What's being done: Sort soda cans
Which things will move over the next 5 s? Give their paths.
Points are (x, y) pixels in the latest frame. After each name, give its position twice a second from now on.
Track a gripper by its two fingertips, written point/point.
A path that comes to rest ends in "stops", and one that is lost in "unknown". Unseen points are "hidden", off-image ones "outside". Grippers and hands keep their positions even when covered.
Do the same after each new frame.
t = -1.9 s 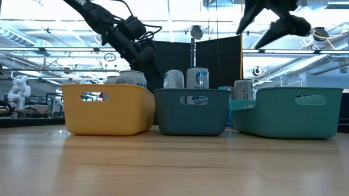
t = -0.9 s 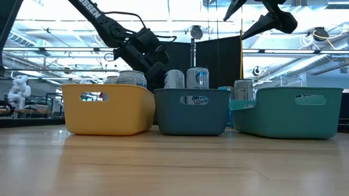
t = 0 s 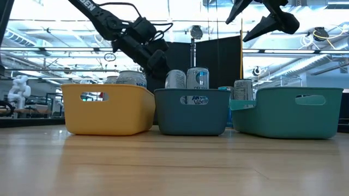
robot's left gripper: (173, 82)/(177, 79) (174, 80)/(177, 77) (173, 73)/(175, 68) (170, 68)/(176, 67) (154, 42)/(162, 44) (138, 43)/(146, 40) (146, 38)/(150, 27) (139, 41)/(141, 26) (140, 39)/(140, 23) stops
robot's right gripper: (227, 24)/(242, 40) (227, 24)/(242, 40) (227, 24)/(242, 40) (228, 27)/(244, 42) (225, 36)/(241, 48) (207, 24)/(218, 34) (208, 58)/(212, 60) (213, 81)/(217, 82) (222, 94)/(225, 95) (228, 99)/(231, 100) (218, 98)/(222, 99)

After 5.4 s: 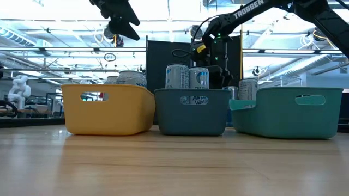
slim blue and silver can: (230, 107) (229, 107) (229, 107) (223, 85) (220, 36) (251, 26) (267, 58) (265, 86) (265, 98) (268, 100) (270, 102)
robot's left gripper: (140, 39)/(140, 24) (140, 39)/(140, 24) (140, 39)/(139, 24) (140, 39)/(139, 24) (142, 37)/(143, 21) (146, 33)/(146, 17) (145, 34)/(146, 22) (145, 35)/(146, 22) (139, 40)/(139, 28) stops
robot's right gripper: (216, 98)/(221, 99) (227, 96)/(233, 98) (231, 96)/(235, 97) (225, 84)/(229, 85) (224, 18)/(231, 25) (250, 7)/(260, 17) (269, 48)/(286, 52) (266, 74)/(281, 73) (267, 88)/(280, 87) (266, 88)/(280, 87) (265, 87)/(282, 85)

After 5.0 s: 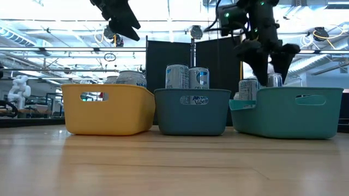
robot's left gripper: (140, 39)/(140, 27) (137, 42)/(144, 27) (111, 26)/(123, 3) (76, 17)/outside outside/(0, 15) outside outside outside outside outside (100, 74)/(122, 52)
robot's right gripper: (265, 85)/(282, 84) (263, 46)/(282, 52) (290, 18)/(306, 31) (321, 16)/(336, 31) (331, 11)/(346, 32) (319, 4)/(335, 28) (319, 4)/(334, 28) (321, 4)/(333, 28) (312, 3)/(324, 28) (307, 3)/(319, 27) (306, 3)/(320, 27)

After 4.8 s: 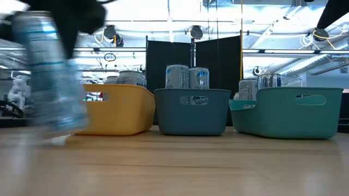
slim blue and silver can with QR code: (51, 75) (150, 68) (195, 71) (198, 89) (205, 90) (210, 89) (214, 90) stops
robot's left gripper: (43, 75)/(66, 58) (142, 68)/(163, 44) (192, 68)/(209, 51) (189, 83)/(207, 72) (204, 81)/(229, 64) (205, 80)/(231, 62) (215, 80)/(242, 61) (218, 68)/(245, 44) (193, 15)/outside outside outside
robot's right gripper: (306, 3)/(319, 27) (305, 2)/(320, 27) (305, 2)/(320, 27) (306, 2)/(320, 27) (306, 0)/(320, 26) outside/(320, 26) outside/(321, 26) outside/(322, 25) outside/(324, 25) outside/(325, 22) outside/(298, 18)

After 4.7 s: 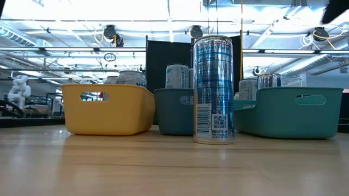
robot's right gripper: outside/(321, 24) outside/(291, 8) outside outside outside outside/(271, 16) (309, 33)/(324, 72) (313, 26)/(328, 69) (313, 26)/(329, 69) (322, 24)/(321, 67) (321, 20)/(319, 66)

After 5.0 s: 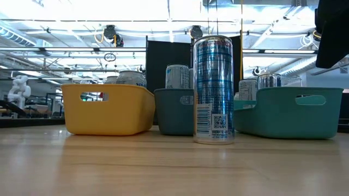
white and blue can with yellow circle: hidden hidden hidden hidden hidden hidden (119, 40) (110, 36) (95, 28) (95, 55) (95, 82)
wide white can with dark lettering: (131, 101) (131, 101) (131, 101) (131, 101) (131, 101) (135, 101) (140, 100) stops
robot's left gripper: outside outside outside outside outside (64, 12)/outside (111, 47)/(120, 44) (102, 26)/(111, 14) (84, 29)/(91, 15) (87, 69)/(94, 63) (89, 88)/(100, 85)
robot's right gripper: (321, 20)/(319, 66) (310, 19)/(313, 65) (300, 19)/(307, 64) (300, 19)/(307, 64) (297, 20)/(304, 64) (256, 34)/(274, 68) (223, 55)/(253, 78) (205, 60)/(236, 81) (214, 56)/(244, 79) (221, 52)/(250, 77) (221, 52)/(249, 77)

